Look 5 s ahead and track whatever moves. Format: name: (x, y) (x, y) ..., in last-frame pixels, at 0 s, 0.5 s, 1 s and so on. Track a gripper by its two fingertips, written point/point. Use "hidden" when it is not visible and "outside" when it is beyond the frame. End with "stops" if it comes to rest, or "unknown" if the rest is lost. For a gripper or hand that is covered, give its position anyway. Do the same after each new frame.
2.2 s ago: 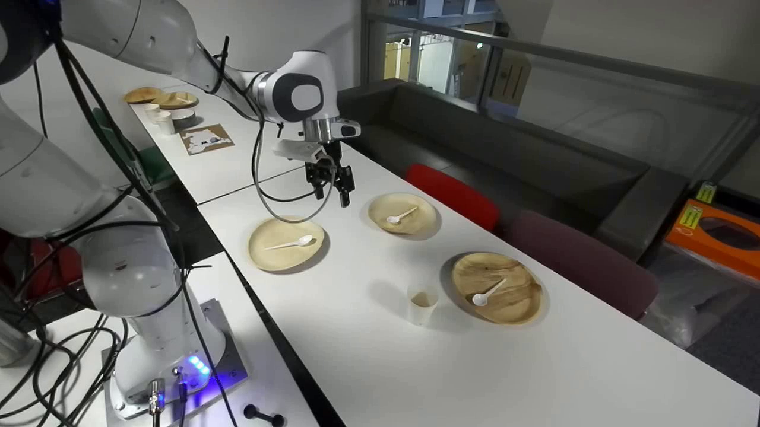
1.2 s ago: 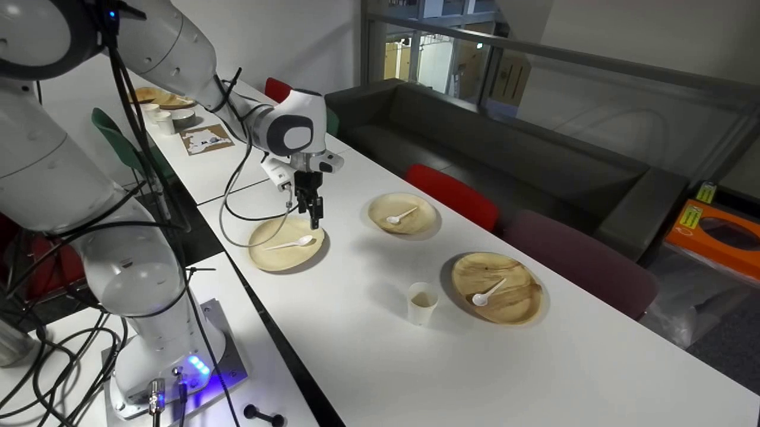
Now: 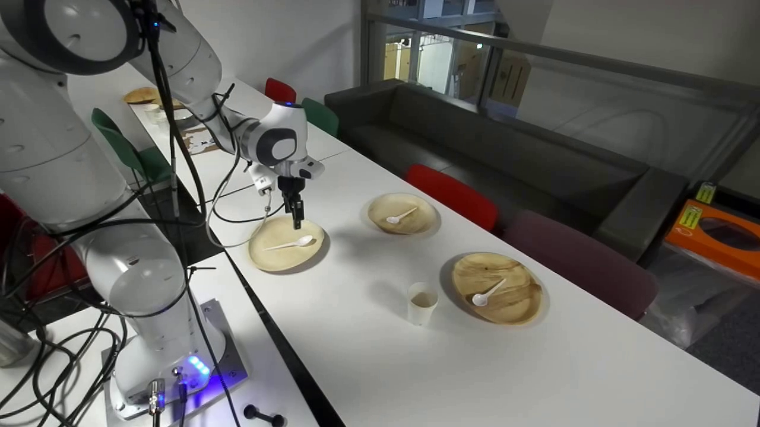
white plastic spoon: (292, 243) (292, 243) (292, 243) (292, 243) (292, 243) (292, 243) (292, 243) (290, 243) (297, 240) (320, 231) (358, 225)
gripper: (299, 228)/(290, 213) (294, 230)/(284, 216) (296, 244)/(286, 229) (292, 246)/(286, 236) (294, 246)/(286, 233) (293, 248)/(286, 235) (291, 250)/(286, 241) (290, 247)/(288, 244) (294, 245)/(294, 243) (316, 234)/(315, 233) (359, 228)/(358, 227)

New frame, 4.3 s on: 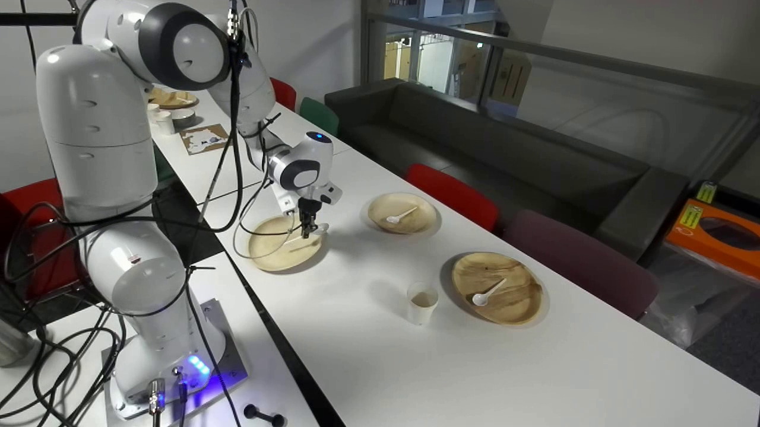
white plastic spoon: (308, 234) (344, 227) (388, 225) (400, 242) (402, 256) (393, 261) (386, 266) stops
gripper: (306, 238)/(305, 236) (343, 230)/(342, 229) (390, 227)/(389, 226) (404, 245)/(402, 244) (404, 259)/(403, 258) (390, 264)/(389, 263) (383, 269)/(382, 268) (388, 275)/(382, 270) (408, 248)/(390, 239) (403, 221)/(384, 211) (400, 216)/(386, 203)

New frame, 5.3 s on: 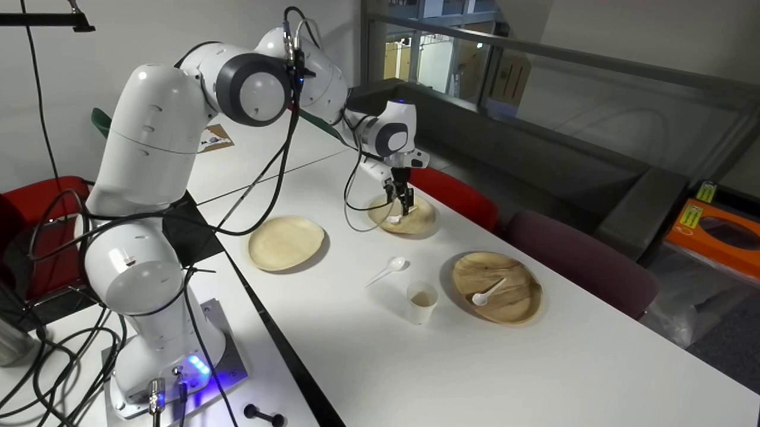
white plastic spoon: (400, 216) (400, 216) (400, 216) (400, 216) (400, 216) (401, 217) (406, 218) (413, 216) (419, 211) (413, 210) (404, 209)
gripper: (405, 216)/(391, 204) (408, 212)/(393, 202) (411, 216)/(395, 207) (414, 216)/(397, 208) (412, 223)/(395, 214) (404, 224)/(397, 219) (404, 222)/(403, 221) (417, 219)/(416, 218) (422, 215)/(421, 215) (420, 213)/(419, 214) (407, 209)/(406, 209)

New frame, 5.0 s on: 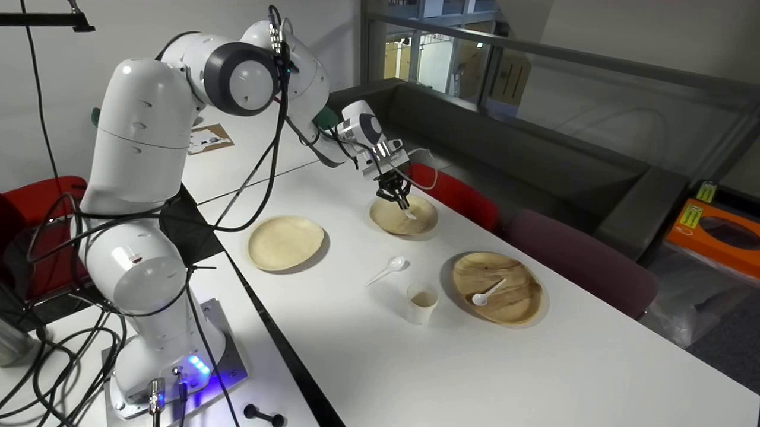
white plastic spoon: (404, 209) (382, 218) (361, 237) (368, 249) (373, 244) (377, 239) (378, 244) (376, 258) (381, 261) (388, 262) (389, 263)
gripper: (407, 209)/(406, 209) (384, 215)/(382, 216) (356, 236)/(355, 237) (376, 246)/(375, 247) (395, 225)/(395, 226) (386, 227)/(386, 228) (377, 245)/(377, 246) (376, 258)/(376, 259) (379, 260)/(379, 261) (389, 259)/(389, 260) (387, 263)/(388, 264)

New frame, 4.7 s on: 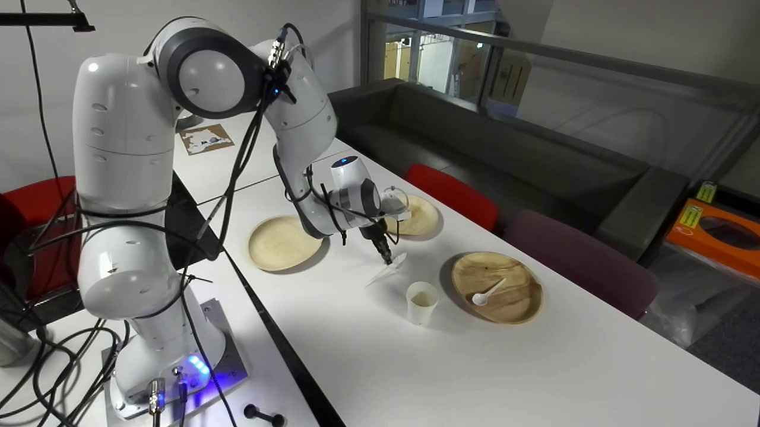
gripper: (389, 262)/(389, 263) (387, 262)/(387, 263) (388, 262)/(388, 263) (386, 261)/(389, 266) (384, 255)/(391, 269) (390, 243)/(390, 262) (398, 221)/(387, 239) (429, 211)/(409, 225) (462, 232)/(435, 239) (474, 261)/(442, 257) (480, 266)/(446, 260)

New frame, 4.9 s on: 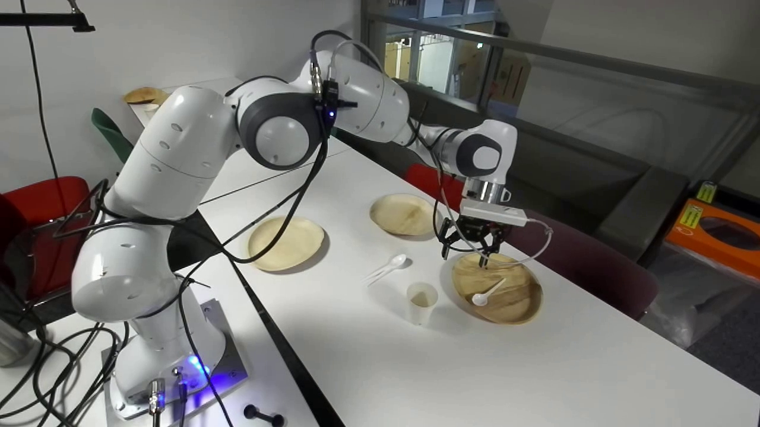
gripper: (480, 267)/(447, 261) (474, 265)/(443, 254) (480, 283)/(453, 265) (508, 283)/(484, 261) (518, 289)/(497, 268) (507, 298)/(486, 276) (501, 301)/(485, 286) (489, 297)/(486, 294) (489, 295)/(487, 293) (496, 287)/(494, 286) (486, 282)/(483, 281)

